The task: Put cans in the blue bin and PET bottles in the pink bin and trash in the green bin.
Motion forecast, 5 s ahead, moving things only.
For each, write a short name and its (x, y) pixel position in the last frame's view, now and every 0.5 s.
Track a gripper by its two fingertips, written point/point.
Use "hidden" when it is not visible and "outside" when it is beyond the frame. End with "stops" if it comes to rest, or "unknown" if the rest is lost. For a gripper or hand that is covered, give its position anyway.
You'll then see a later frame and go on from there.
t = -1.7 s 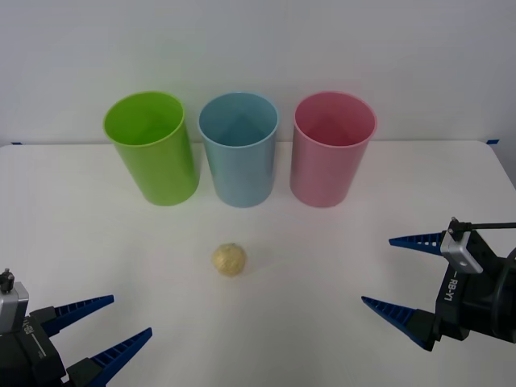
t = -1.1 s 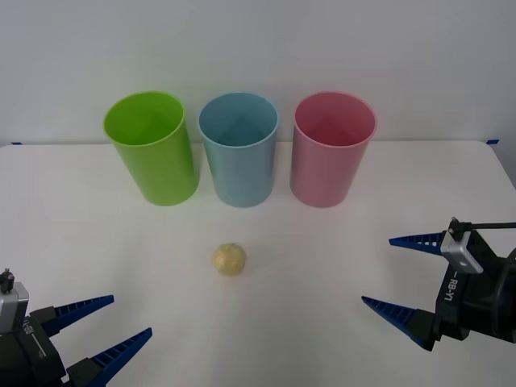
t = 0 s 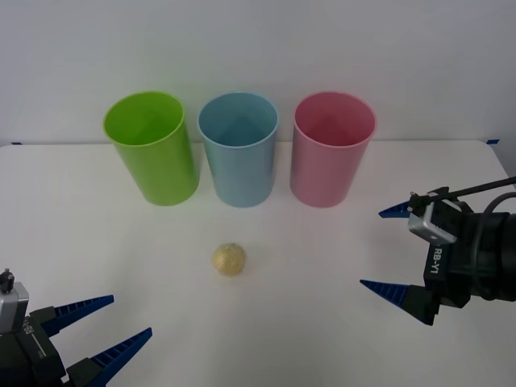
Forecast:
robot's right gripper: (365, 281)/(382, 218) (326, 259)/(341, 198) (295, 262)/(309, 206) (277, 268)/(292, 217) (261, 273)/(278, 226) (247, 278)/(265, 233) (234, 279)/(254, 236) (222, 280)/(242, 238) (217, 281)/(237, 239) stops

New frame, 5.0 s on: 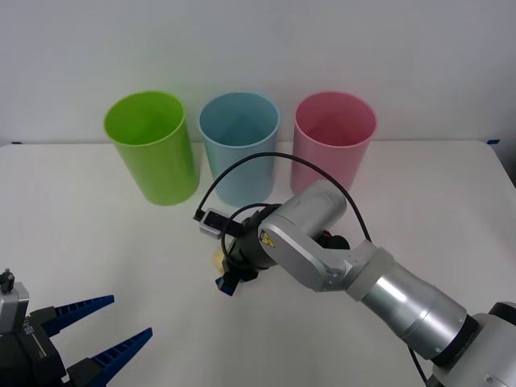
crumpled yellow paper ball: (229, 260) (224, 255) (223, 250) (223, 244) (257, 226) (281, 189) (241, 131) (186, 81) (143, 70) (130, 70) (129, 79)
robot's right gripper: (217, 280)/(236, 240) (222, 266)/(227, 256) (221, 261)/(222, 259) (224, 250)/(225, 248) (255, 233)/(257, 230) (274, 198)/(275, 196) (234, 143)/(236, 140) (178, 92)/(180, 90) (140, 82)/(143, 80) (128, 80)/(130, 78) (131, 90)/(133, 88)

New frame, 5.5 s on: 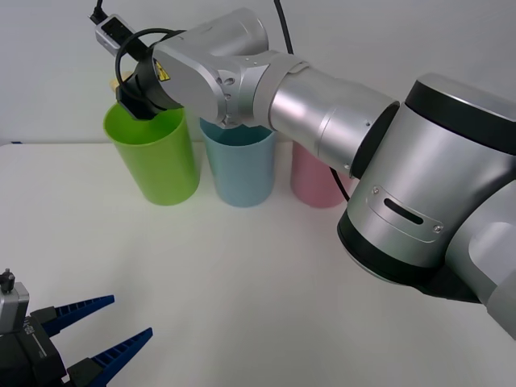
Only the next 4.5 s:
robot's right gripper: (130, 98)/(132, 95) (135, 101)/(137, 99) (129, 108)/(144, 94) (117, 118)/(154, 85) (108, 101)/(147, 70) (132, 61)/(174, 29) (216, 111)/(253, 67) (306, 213)/(335, 156) (357, 280)/(378, 219) (359, 316)/(379, 255)

